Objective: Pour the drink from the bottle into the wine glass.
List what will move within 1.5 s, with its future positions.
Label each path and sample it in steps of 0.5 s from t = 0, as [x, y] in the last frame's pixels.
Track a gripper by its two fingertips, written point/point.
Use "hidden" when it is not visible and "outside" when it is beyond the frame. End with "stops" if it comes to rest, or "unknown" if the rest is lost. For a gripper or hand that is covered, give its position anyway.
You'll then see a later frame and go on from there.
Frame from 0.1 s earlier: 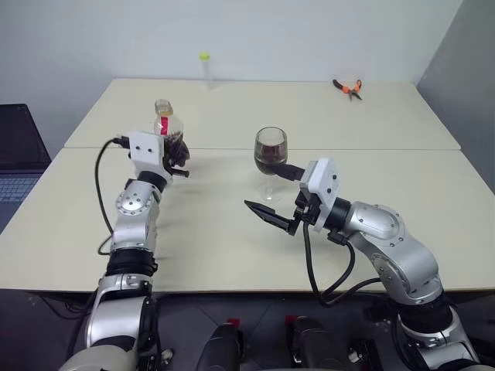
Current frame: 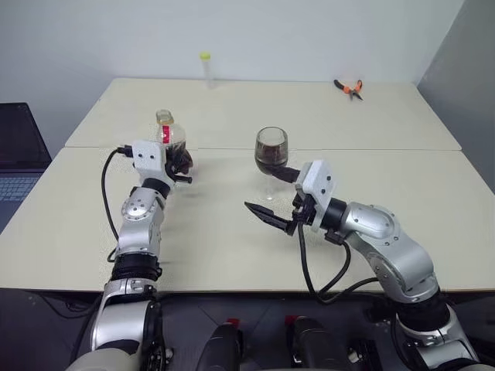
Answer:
plastic bottle of dark drink: [173, 143] [169, 150] [167, 154] [168, 155]
left gripper: [159, 145]/[185, 142] [153, 150]/[179, 148] [142, 159]/[173, 157] [127, 173]/[168, 170]
right gripper: [244, 202]/[265, 167] [242, 204]/[261, 171] [246, 205]/[266, 174] [262, 206]/[283, 178]

